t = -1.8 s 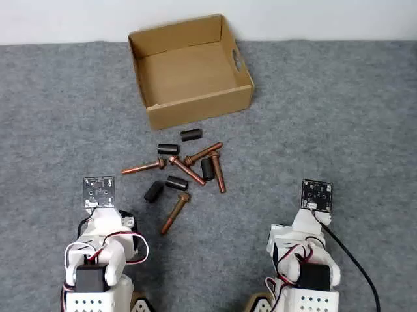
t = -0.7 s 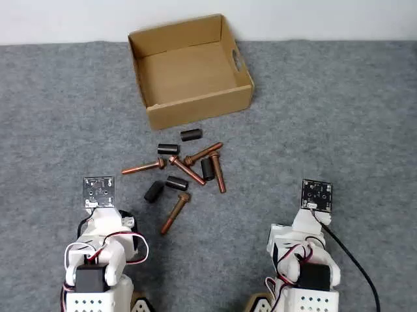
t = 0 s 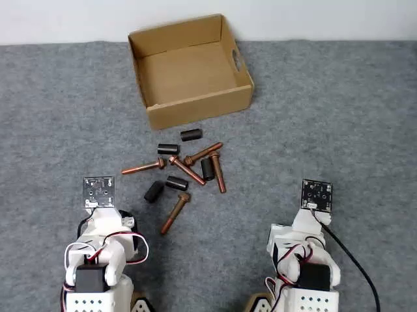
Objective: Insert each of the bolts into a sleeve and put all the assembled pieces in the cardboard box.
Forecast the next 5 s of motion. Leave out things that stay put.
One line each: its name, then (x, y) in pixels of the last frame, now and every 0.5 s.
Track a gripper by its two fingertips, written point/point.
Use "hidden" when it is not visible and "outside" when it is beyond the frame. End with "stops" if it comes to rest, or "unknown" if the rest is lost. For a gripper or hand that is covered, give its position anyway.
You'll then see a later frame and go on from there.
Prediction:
right gripper: (283, 232)/(289, 233) (283, 232)/(289, 233) (283, 221)/(289, 221) (279, 197)/(284, 196) (242, 183)/(251, 181) (206, 173)/(221, 169) (199, 172)/(216, 168) (198, 173)/(216, 169) (199, 174)/(215, 171) (204, 174)/(216, 171) (233, 160)/(246, 158)

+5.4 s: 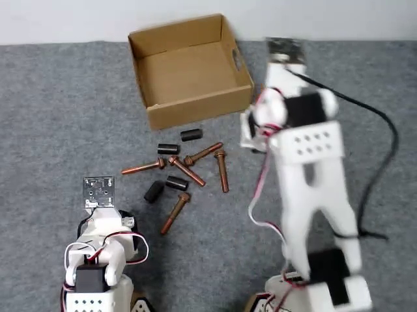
black sleeve: hidden hidden hidden hidden hidden hidden hidden hidden (314, 202) (272, 200) (219, 197)
copper bolt: (143, 167) (143, 167) (143, 167) (143, 167) (143, 167) (143, 167) (143, 166) (137, 159) (134, 164) (142, 159) (153, 151)
left gripper: (119, 213)/(124, 213) (113, 205)/(119, 205) (103, 191)/(109, 190) (118, 175)/(129, 178) (129, 168)/(139, 175) (139, 162)/(148, 172) (148, 158)/(154, 168) (144, 149)/(149, 157) (138, 148)/(146, 153) (137, 143)/(149, 144) (138, 139)/(153, 137)
right gripper: (255, 150)/(268, 148) (296, 185)/(309, 188) (308, 216)/(321, 220) (311, 224)/(324, 229) (313, 224)/(326, 230) (314, 225)/(327, 230) (315, 225)/(328, 231) (313, 222)/(326, 227) (307, 208)/(323, 210) (263, 202)/(280, 200) (210, 201)/(227, 194)

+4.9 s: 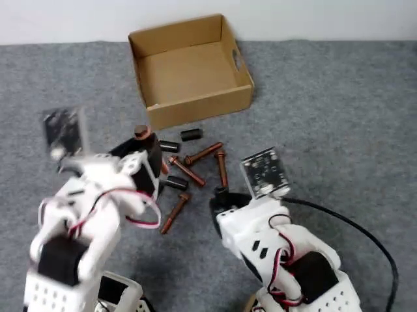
black sleeve: (222, 197) (200, 199) (188, 198) (189, 196) (190, 193) (209, 170) (227, 147) (234, 96) (227, 67) (216, 65) hidden
copper bolt: (152, 150) (158, 163) (167, 175) (179, 185) (192, 194) (210, 171) (228, 147) (234, 96) (227, 67) (216, 65) hidden
left gripper: (138, 136)/(152, 135) (141, 153)/(158, 150) (148, 166)/(167, 164) (161, 172)/(183, 175) (175, 178)/(199, 186) (145, 178)/(162, 183) (116, 179)/(125, 180) (109, 181)/(115, 181) stops
right gripper: (213, 200)/(230, 194) (194, 203)/(209, 194) (182, 204)/(197, 192) (184, 201)/(198, 187) (186, 199)/(198, 182) (202, 174)/(217, 163) (218, 149)/(236, 144) (224, 97)/(242, 94) (218, 68)/(234, 65) (208, 66)/(223, 63) (212, 78)/(231, 73)

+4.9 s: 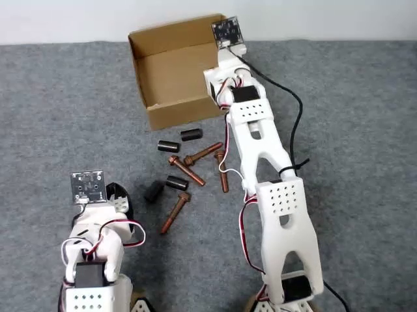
left gripper: (111, 184)/(116, 184) (105, 185)/(110, 185) (104, 185)/(109, 185) (104, 185)/(109, 185) (104, 185)/(109, 185) (105, 185)/(110, 185) (107, 186)/(112, 185) (108, 185)/(113, 185) (107, 183)/(113, 184) (126, 189)/(135, 191) (155, 200)/(176, 206)
right gripper: (214, 77)/(233, 73) (207, 79)/(224, 74) (186, 112)/(202, 105) (169, 145)/(182, 135) (164, 154)/(176, 141) (165, 151)/(175, 140) (166, 146)/(176, 137) (174, 140)/(185, 133) (213, 138)/(226, 135) (260, 175)/(273, 173) (290, 210)/(303, 211)

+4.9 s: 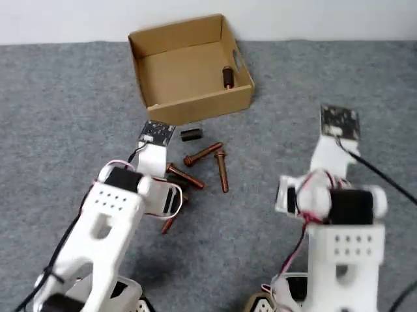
black sleeve: hidden hidden hidden hidden hidden (282, 199) (243, 202) (217, 197) (199, 195) (194, 198) (199, 196)
copper bolt: (175, 213) (175, 213) (175, 213) (186, 218) (185, 200) (177, 179) (159, 172) (165, 178) (171, 185) (179, 193) (194, 195)
left gripper: (154, 199)/(174, 205) (158, 203)/(184, 210) (170, 203)/(189, 211) (184, 206)/(196, 211) (181, 187)/(194, 189) (169, 164)/(183, 166) (143, 161)/(160, 160) (147, 167)/(165, 167) (151, 174)/(171, 175) (157, 179)/(179, 185) (152, 181)/(174, 188)
right gripper: (289, 208)/(303, 209) (291, 217)/(305, 218) (291, 218)/(306, 220) (291, 219)/(306, 220) (286, 208)/(302, 209) (273, 199)/(290, 198) (234, 203)/(251, 196) (205, 199)/(220, 187) (187, 199)/(200, 184) (184, 204)/(195, 187) (190, 202)/(202, 186)

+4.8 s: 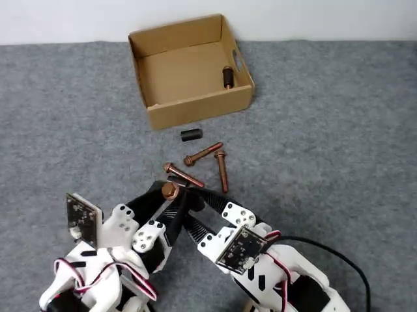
black sleeve: (191, 200) (212, 190) (234, 180) (246, 174) (232, 130) (216, 87) (203, 60) hidden hidden hidden hidden
copper bolt: (184, 198) (208, 190) (233, 182) (246, 177) (233, 132) (217, 89) (203, 62) hidden hidden hidden hidden
left gripper: (160, 183)/(184, 190) (141, 179)/(157, 183) (122, 175)/(130, 176) (119, 185)/(124, 185) (116, 193)/(121, 193) (112, 195)/(117, 195) (111, 196)/(116, 196) (111, 196)/(116, 196) (111, 196)/(116, 196) (106, 195)/(111, 195) (101, 194)/(106, 194)
right gripper: (182, 207)/(192, 190) (203, 193)/(217, 181) (225, 179)/(242, 171) (237, 171)/(255, 167) (223, 129)/(241, 125) (207, 86)/(224, 82) (195, 58)/(210, 54) (200, 71)/(217, 66) (203, 79)/(222, 74) (194, 103)/(212, 97) (185, 130)/(202, 123)

